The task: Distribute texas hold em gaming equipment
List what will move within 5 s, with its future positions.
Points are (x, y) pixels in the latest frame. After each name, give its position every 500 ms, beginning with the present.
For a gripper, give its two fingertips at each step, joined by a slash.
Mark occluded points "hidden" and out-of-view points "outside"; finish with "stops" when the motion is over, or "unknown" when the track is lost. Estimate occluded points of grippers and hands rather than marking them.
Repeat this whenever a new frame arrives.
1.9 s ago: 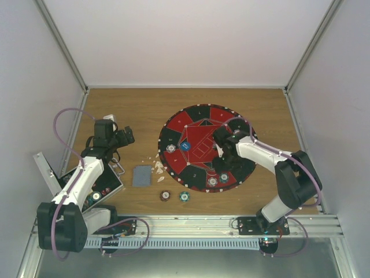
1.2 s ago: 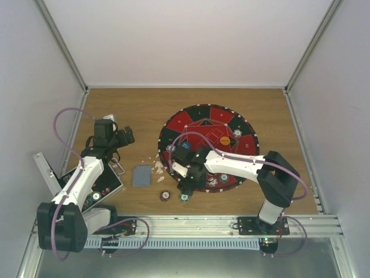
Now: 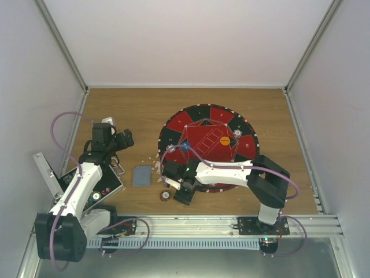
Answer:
robot's right gripper: (181, 202)/(187, 189) (182, 201)/(187, 191) (183, 201)/(186, 193) (184, 195)/(187, 187) (176, 165)/(181, 159) (173, 158)/(178, 153) (172, 159)/(178, 152) (172, 161)/(181, 150) (184, 188)/(193, 174) (181, 200)/(188, 184) (183, 203)/(189, 186)

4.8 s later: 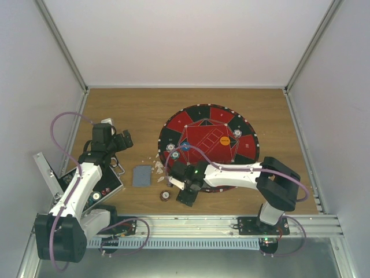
robot's right gripper: (182, 203)/(189, 186) (182, 203)/(188, 186) (183, 205)/(187, 189) (182, 204)/(186, 191) (182, 200)/(185, 192) (182, 186)/(186, 178) (198, 164)/(203, 158) (183, 187)/(186, 180) (181, 198)/(184, 190) stops

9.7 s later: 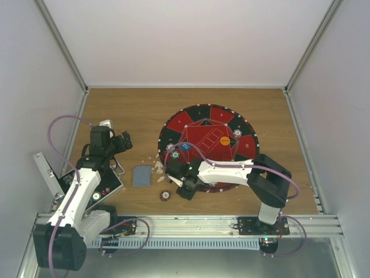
robot's right gripper: (184, 196)/(188, 189) (188, 183)/(193, 177) (231, 148)/(238, 146) (243, 142)/(250, 141) (240, 140)/(252, 139) (204, 141)/(219, 133) (167, 191)/(172, 174) (166, 201)/(169, 182) (166, 203)/(168, 185) (164, 200)/(166, 186) (164, 197)/(165, 188)

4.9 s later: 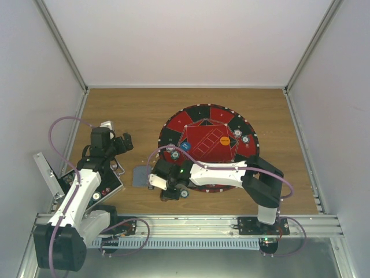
brown poker chip stack: (165, 195) hidden hidden hidden hidden (234, 176) (234, 176) hidden hidden hidden hidden
robot's right gripper: (164, 197)/(166, 188) (170, 190)/(173, 182) (214, 173)/(222, 170) (229, 167)/(237, 168) (230, 176)/(239, 177) (224, 162)/(239, 162) (174, 181)/(185, 168) (164, 200)/(170, 182) (163, 202)/(168, 184) (163, 201)/(167, 188) (162, 201)/(165, 190)

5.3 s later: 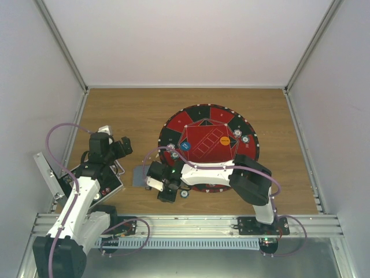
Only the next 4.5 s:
robot's right gripper: (163, 201)/(165, 192) (163, 200)/(165, 191) (164, 165)/(168, 158) (163, 151)/(167, 145) (160, 159)/(164, 152) (164, 162)/(168, 156) (162, 164)/(168, 155) (159, 172)/(165, 158) (165, 199)/(170, 184) (164, 206)/(169, 191)

